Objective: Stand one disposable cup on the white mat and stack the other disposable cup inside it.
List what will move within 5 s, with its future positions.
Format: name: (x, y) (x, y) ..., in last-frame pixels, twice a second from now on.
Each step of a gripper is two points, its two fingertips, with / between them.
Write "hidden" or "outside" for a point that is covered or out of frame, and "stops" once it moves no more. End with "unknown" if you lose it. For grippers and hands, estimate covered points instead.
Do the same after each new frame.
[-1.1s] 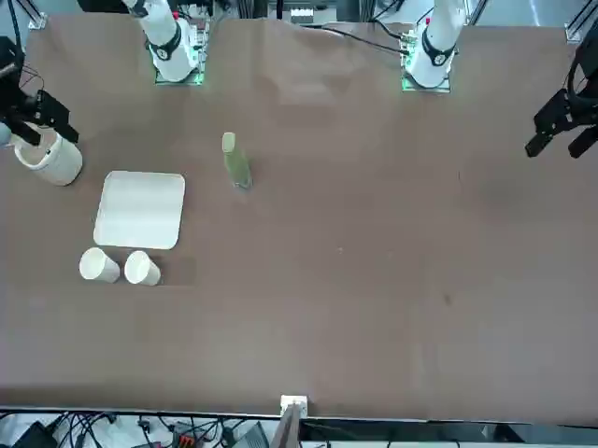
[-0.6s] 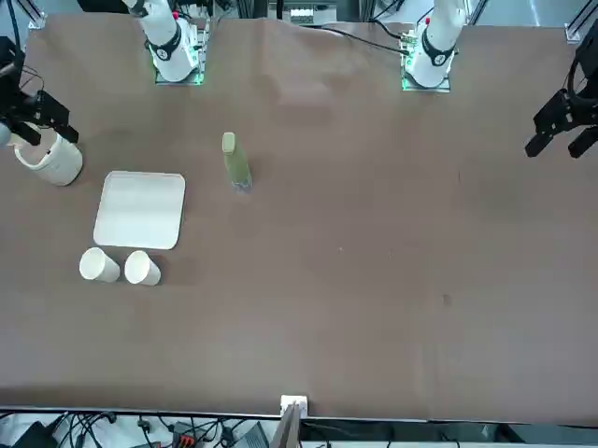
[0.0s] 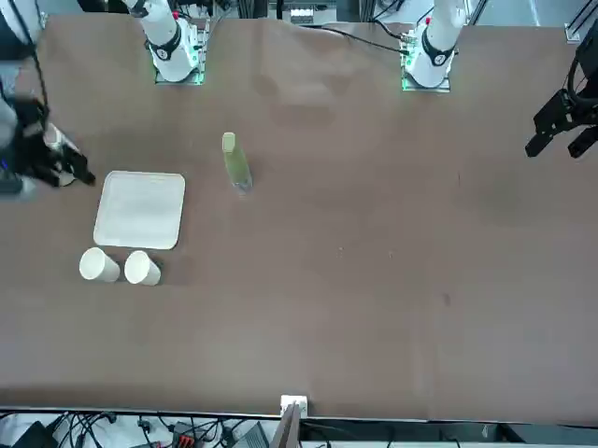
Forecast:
white paper cup: (142, 268) (142, 268) (142, 268) (142, 268) (142, 268) (134, 263) (132, 249) (132, 232) (133, 216) stops
left gripper: (56, 184)/(93, 182) (102, 240)/(134, 235) (130, 263)/(162, 257) (133, 267)/(162, 262) (136, 267)/(158, 264) (124, 259)/(146, 257) (121, 245)/(143, 243) (121, 229)/(142, 227) (121, 213)/(142, 211) (112, 215)/(138, 213) (96, 231)/(129, 228)

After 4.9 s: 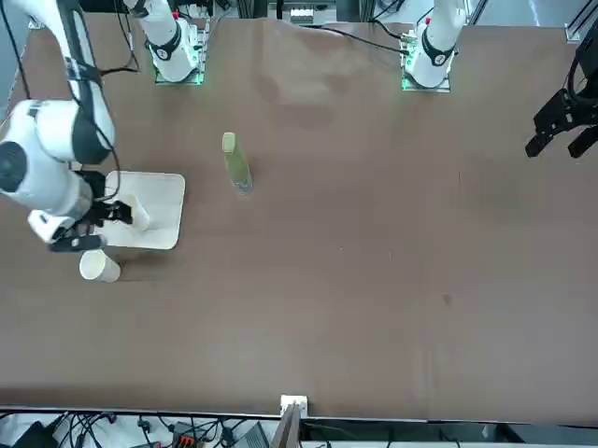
white paper cup: (99, 265) (99, 265) (99, 265) (99, 265) (97, 267) (94, 253) (91, 223) (97, 206) (107, 205) (113, 206) (122, 209)
left gripper: (98, 224)/(131, 221) (91, 250)/(124, 246) (87, 264)/(121, 260) (89, 264)/(118, 260) (89, 265)/(112, 262) (85, 250)/(107, 248) (80, 218)/(103, 217) (84, 201)/(107, 199) (93, 200)/(116, 198) (98, 201)/(121, 199) (95, 203)/(124, 201)

